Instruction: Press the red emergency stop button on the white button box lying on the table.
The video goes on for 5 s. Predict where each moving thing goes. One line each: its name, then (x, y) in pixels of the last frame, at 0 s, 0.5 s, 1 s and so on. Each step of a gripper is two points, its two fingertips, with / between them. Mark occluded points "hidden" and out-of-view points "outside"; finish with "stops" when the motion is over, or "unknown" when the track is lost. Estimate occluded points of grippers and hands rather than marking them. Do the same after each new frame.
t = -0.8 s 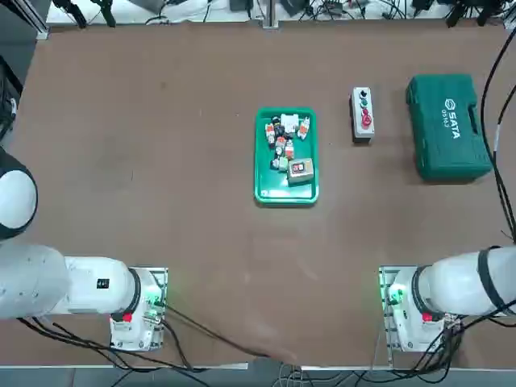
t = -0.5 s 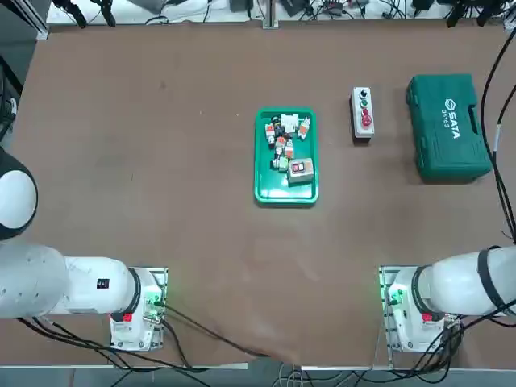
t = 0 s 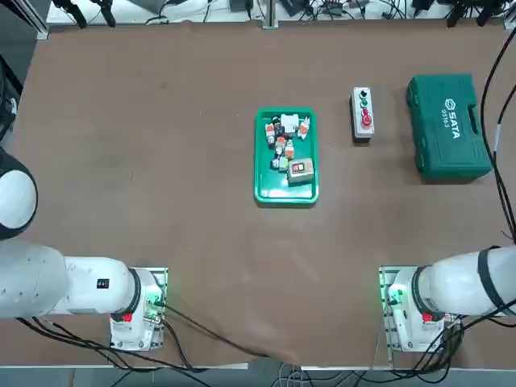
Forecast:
right gripper: (450, 27)/(481, 25) (449, 31)/(475, 30) (448, 35)/(469, 34) (444, 41)/(460, 41) (432, 52)/(444, 52) (420, 63)/(427, 63) (401, 83)/(407, 83) (382, 103)/(387, 104) (368, 116)/(372, 117) (365, 119)/(369, 120) (364, 123)/(368, 123)

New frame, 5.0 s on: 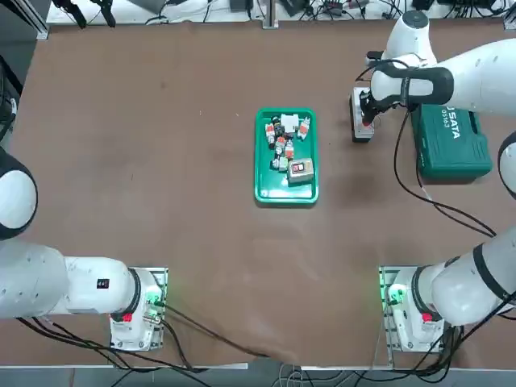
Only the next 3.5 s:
right gripper: (364, 123)/(368, 123) (364, 122)/(368, 123) (371, 111)/(376, 112) (380, 97)/(386, 98) (400, 58)/(419, 60) (429, 30)/(459, 31) (437, 29)/(468, 28) (436, 32)/(467, 31)

